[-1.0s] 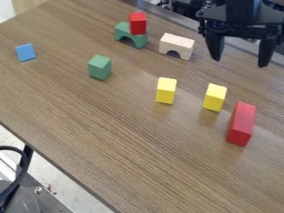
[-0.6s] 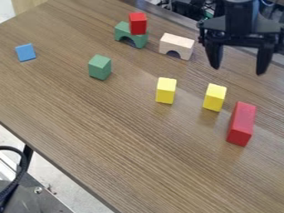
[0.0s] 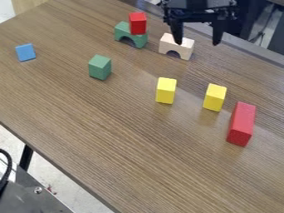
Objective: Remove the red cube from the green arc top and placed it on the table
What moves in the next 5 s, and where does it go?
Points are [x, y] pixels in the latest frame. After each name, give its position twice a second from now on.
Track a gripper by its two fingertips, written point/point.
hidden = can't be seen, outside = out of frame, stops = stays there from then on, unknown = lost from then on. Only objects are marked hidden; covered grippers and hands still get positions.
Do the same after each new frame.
red cube: [138, 24] [138, 24] [138, 24] [138, 24] [138, 24] [137, 22] [137, 13] [176, 2] [236, 24] [266, 74] [234, 104]
black robot gripper: [179, 44]/[216, 45] [160, 41]/[195, 42] [141, 36]/[176, 36] [131, 33]/[164, 32] [126, 32]/[156, 30] [122, 30]/[150, 27] [125, 23]/[149, 21] outside [220, 30]/[248, 34] [246, 83]/[276, 91] [215, 113]/[245, 124]

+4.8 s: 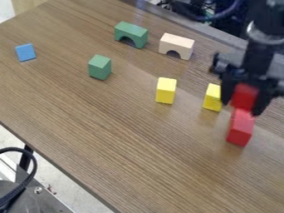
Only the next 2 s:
red cube: [244, 96] [219, 116] [199, 130] [188, 135] [177, 140]
black robot gripper: [225, 105]/[255, 116] [200, 124]/[229, 135] [179, 136]/[210, 148] [166, 139]/[201, 152] [154, 142]/[192, 156]

